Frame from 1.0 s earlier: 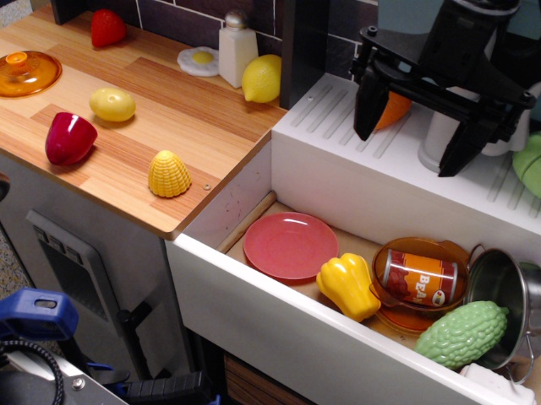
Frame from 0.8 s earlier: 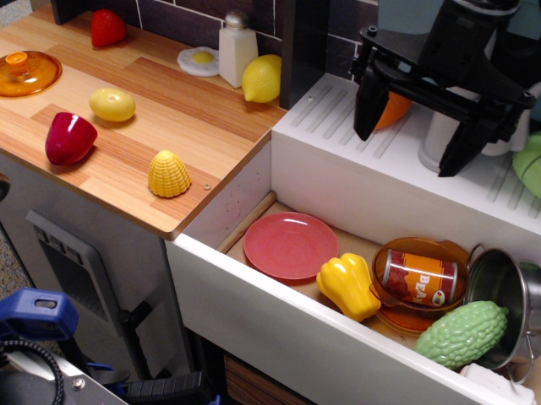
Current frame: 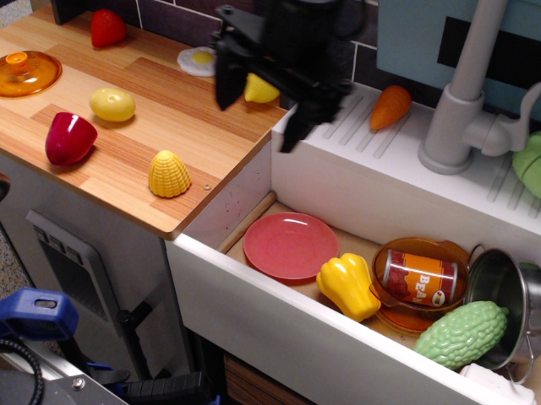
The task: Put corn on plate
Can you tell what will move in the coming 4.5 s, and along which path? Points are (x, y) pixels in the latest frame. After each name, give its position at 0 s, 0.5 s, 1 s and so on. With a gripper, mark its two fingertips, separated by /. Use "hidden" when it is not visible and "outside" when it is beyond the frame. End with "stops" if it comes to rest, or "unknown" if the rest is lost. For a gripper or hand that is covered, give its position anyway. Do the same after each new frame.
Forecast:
yellow toy corn: (169, 175) (169, 175) (169, 175) (169, 175) (169, 175) (169, 175) (167, 174) (224, 171) (280, 168) (300, 195)
black robot gripper: (222, 109)/(284, 152) (174, 103)/(229, 143) (161, 112)/(213, 147) (130, 145)/(181, 177) (112, 153)/(160, 181) (121, 163)/(168, 191) (145, 175)/(181, 193) (201, 171)/(238, 191) (257, 168)/(295, 188) (279, 195)/(316, 214)

